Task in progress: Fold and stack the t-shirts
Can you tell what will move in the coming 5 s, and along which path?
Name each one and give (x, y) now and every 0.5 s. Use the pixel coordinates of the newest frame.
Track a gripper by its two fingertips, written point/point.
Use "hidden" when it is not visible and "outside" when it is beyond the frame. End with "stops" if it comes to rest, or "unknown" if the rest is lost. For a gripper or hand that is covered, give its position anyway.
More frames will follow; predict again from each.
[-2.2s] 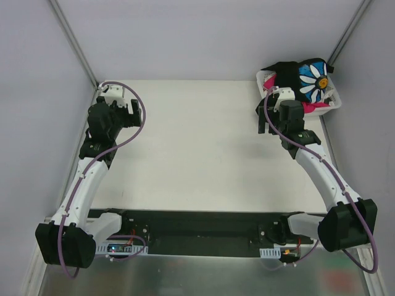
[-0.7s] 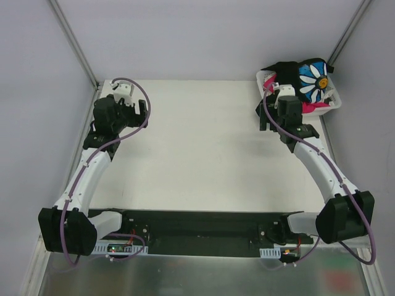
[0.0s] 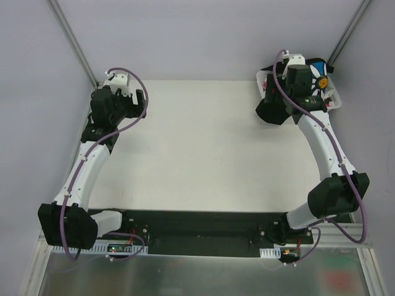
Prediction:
robot's left gripper: (127, 99)/(146, 102) (134, 87)/(152, 89) (137, 92)/(155, 94) (139, 95)/(156, 97) (139, 96)/(156, 98) (143, 98)/(153, 100) (142, 100)/(158, 103) stops
robot's right gripper: (270, 93)/(294, 93) (292, 90)/(314, 95) (282, 100)/(301, 108) (281, 85)/(300, 91) (288, 92)/(305, 100) (283, 98)/(299, 106) (285, 85)/(305, 88) (288, 72)/(309, 72) (288, 71)/(309, 73) (294, 78)/(299, 78) (296, 81)/(296, 81)

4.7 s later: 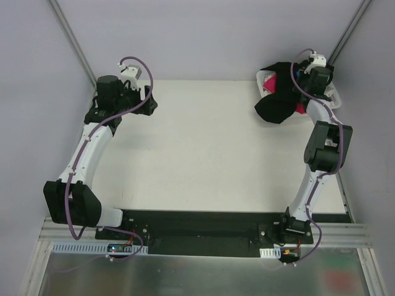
black t-shirt with daisy print: (294, 88) (294, 86) (288, 92) (279, 101) (266, 114) (253, 126) (238, 135) (223, 145) (214, 151) stops
robot's left gripper: (140, 100)/(156, 104) (141, 102)/(157, 106) (143, 105)/(159, 109) (146, 106)/(162, 110) (148, 108)/(163, 113) (148, 108)/(164, 113) (148, 109)/(164, 114) (148, 109)/(165, 114) (146, 106)/(163, 112) (150, 117)/(160, 120) (163, 136)/(173, 141)
robot's right gripper: (296, 80)/(296, 80) (295, 76)/(295, 76) (299, 67)/(299, 67) (278, 69)/(278, 69) (258, 72)/(258, 72) (246, 93)/(246, 93) (214, 95)/(214, 95) (217, 115)/(230, 107) (228, 109)/(251, 100) (235, 129)/(257, 123) (238, 126)/(260, 121)

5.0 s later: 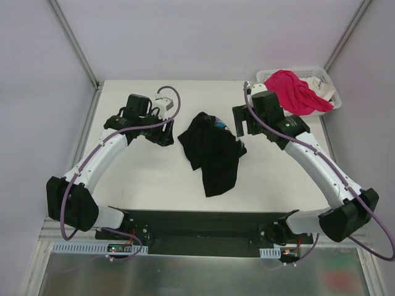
black t-shirt with daisy print: (214, 151) (214, 151) (214, 151) (214, 151) (214, 151) (214, 151) (214, 152) (209, 150) (196, 148) (183, 153) (174, 157)
robot's left gripper: (164, 136)/(173, 141) (172, 136)/(181, 143) (182, 129)/(191, 136) (184, 132)/(193, 138) (183, 139)/(190, 144) (186, 139)/(193, 145) (189, 144)/(189, 144) (179, 136)/(179, 136) (160, 116)/(160, 116) (131, 109)/(131, 109) (109, 112)/(118, 110)
robot's right gripper: (238, 127)/(260, 121) (233, 127)/(255, 122) (238, 123)/(260, 119) (239, 122)/(261, 118) (239, 124)/(261, 120) (243, 123)/(265, 119) (243, 123)/(265, 119) (240, 130)/(261, 126) (241, 131)/(262, 128) (242, 133)/(264, 130) (243, 137)/(264, 134)

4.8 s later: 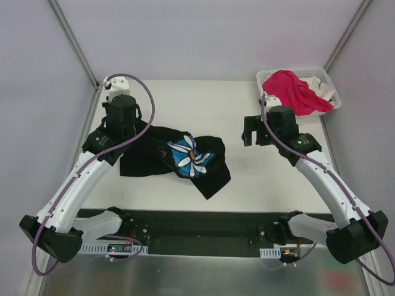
black t-shirt with daisy print: (173, 156) (175, 158) (175, 158) (175, 158) (175, 158) (192, 141) (206, 138) (212, 150) (217, 155) stops
robot's left gripper: (116, 110)/(116, 110) (109, 114)/(131, 110) (129, 116)/(151, 116) (129, 115)/(151, 116) (129, 115)/(151, 116) (134, 116)/(155, 118) (136, 117)/(157, 119) (135, 116)/(156, 118) (135, 116)/(156, 118) (143, 117)/(163, 121) (152, 111)/(171, 114)
robot's right gripper: (243, 136)/(263, 133) (238, 138)/(259, 135) (213, 147)/(232, 142) (207, 147)/(222, 143) (215, 146)/(215, 146) (225, 111)/(225, 111) (234, 107)/(234, 106) (246, 135)/(247, 135) (241, 141)/(259, 138) (236, 125)/(253, 124) (237, 124)/(252, 125)

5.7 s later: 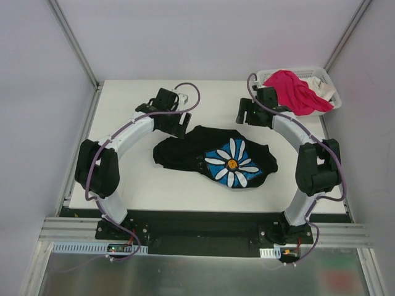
black t-shirt with daisy print: (218, 156) (218, 156) (218, 156) (218, 156) (218, 156) (214, 157) (192, 150) (176, 152) (176, 153) stops
robot's left gripper: (168, 130)/(184, 135) (171, 138)/(185, 144) (181, 134)/(183, 135) (177, 136)/(186, 140) (183, 143)/(183, 143) (175, 138)/(175, 138) (155, 125)/(155, 125) (140, 122)/(140, 122) (133, 126)/(149, 125) (135, 126)/(155, 125) (134, 125)/(154, 124)
robot's right gripper: (237, 120)/(252, 122) (237, 114)/(252, 116) (237, 114)/(252, 115) (238, 115)/(252, 117) (238, 115)/(253, 117) (238, 119)/(253, 120) (238, 121)/(252, 123) (233, 125)/(247, 127) (220, 136)/(234, 136) (205, 144)/(220, 142) (205, 148)/(219, 145)

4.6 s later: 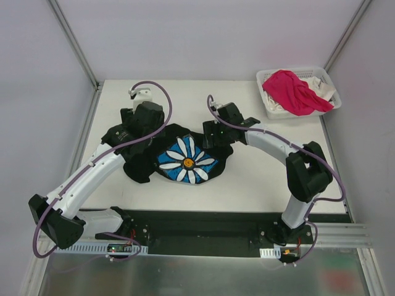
black t-shirt with daisy print: (177, 155) (177, 155) (180, 143) (199, 135) (214, 134) (219, 137) (222, 140) stops
robot's left gripper: (135, 126)/(155, 125) (132, 125)/(153, 123) (132, 124)/(152, 123) (135, 127)/(155, 126) (138, 129)/(158, 128) (136, 128)/(156, 127) (138, 128)/(158, 127) (150, 130)/(169, 133) (165, 135)/(181, 143) (171, 148)/(184, 158) (181, 145)/(192, 154)
robot's right gripper: (204, 146)/(218, 143) (212, 147)/(215, 147) (216, 115)/(216, 115) (230, 100)/(230, 100) (240, 91)/(240, 91) (237, 107)/(241, 106) (245, 114)/(258, 113) (256, 116)/(270, 117) (255, 139)/(269, 140) (253, 136)/(266, 138) (251, 135)/(264, 137)

